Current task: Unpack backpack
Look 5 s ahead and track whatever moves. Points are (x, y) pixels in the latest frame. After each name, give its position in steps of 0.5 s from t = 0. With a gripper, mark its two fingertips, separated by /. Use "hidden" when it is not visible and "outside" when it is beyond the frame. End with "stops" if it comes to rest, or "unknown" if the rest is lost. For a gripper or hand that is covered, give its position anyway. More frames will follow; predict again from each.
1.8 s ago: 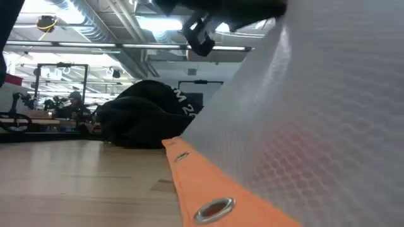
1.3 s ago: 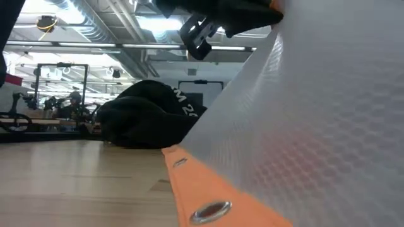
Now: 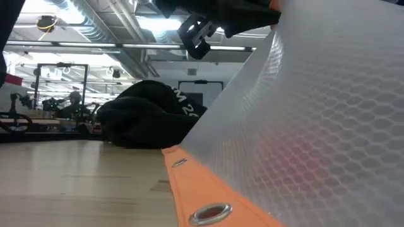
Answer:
white mesh pouch with orange trim: (306, 127) (306, 128) (306, 129) (305, 129) (304, 130) (302, 128) (301, 127) (302, 132) (305, 143) (308, 153) (311, 158)
left gripper: (280, 19)/(279, 13) (278, 21)/(277, 15) (276, 25)/(276, 18) (274, 29)/(274, 23) (272, 32)/(272, 26) (271, 30)/(272, 22) (269, 29)/(272, 17) (270, 38)/(269, 19) (272, 55)/(265, 25) (275, 72)/(262, 31) (262, 123)/(249, 94)

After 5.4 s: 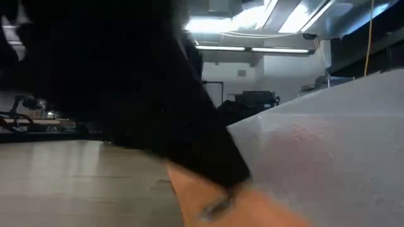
white mesh pouch with orange trim: (312, 158) (309, 158) (284, 151) (282, 153) (279, 155) stops
left gripper: (243, 182)/(234, 177) (256, 203)/(249, 192) (123, 150)/(107, 145) (211, 128)/(168, 125) (298, 105)/(229, 104) (360, 103)/(281, 101) (383, 133)/(320, 125) (401, 166)/(364, 152) (403, 161)/(393, 148) (403, 132)/(403, 125) (403, 138)/(403, 130)

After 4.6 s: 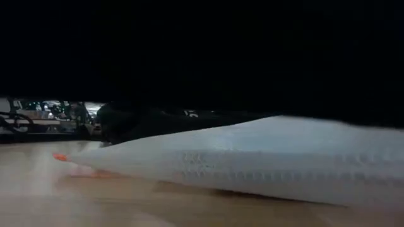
left gripper: (403, 126)/(403, 120) (403, 141)/(403, 132) (403, 155)/(403, 144) (403, 151)/(403, 139) (403, 101)/(403, 95) (403, 132)/(403, 123) (390, 126)/(385, 121) (338, 113)/(326, 114) (355, 104)/(344, 107) (372, 95)/(363, 101) (403, 139)/(403, 132)

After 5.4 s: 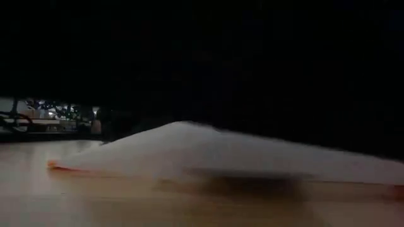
white mesh pouch with orange trim: (275, 140) (275, 136) (276, 133) (278, 129) (278, 124) (278, 119) (278, 124) (278, 125) (278, 126) (278, 127) (278, 130)
left gripper: (403, 151)/(403, 145) (403, 117)/(403, 110) (397, 102)/(398, 93) (390, 87)/(393, 76) (383, 78)/(386, 66) (389, 66)/(393, 54) (377, 78)/(381, 66) (378, 80)/(382, 68) (379, 82)/(382, 70) (378, 84)/(382, 72) (373, 89)/(376, 77)

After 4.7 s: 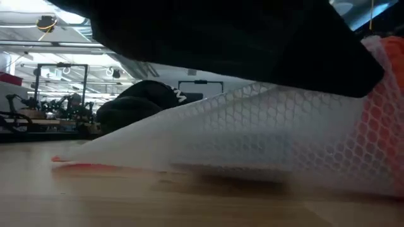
white mesh pouch with orange trim: (278, 127) (278, 131) (268, 107) (256, 90) (241, 73) (220, 62) (220, 59) (228, 58) (230, 57) (226, 59) (222, 61)
left gripper: (377, 84)/(381, 72) (369, 92)/(373, 81) (403, 25)/(403, 14) outside outside outside outside outside outside outside outside

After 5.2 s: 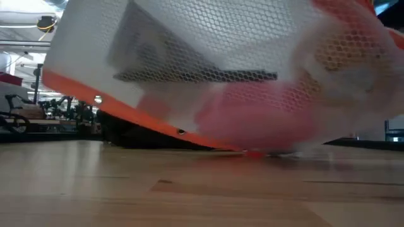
white mesh pouch with orange trim: (221, 62) (221, 62) (224, 60) (271, 50) (329, 44) (333, 58) (342, 65) (347, 68) (331, 68) (309, 63) (294, 55)

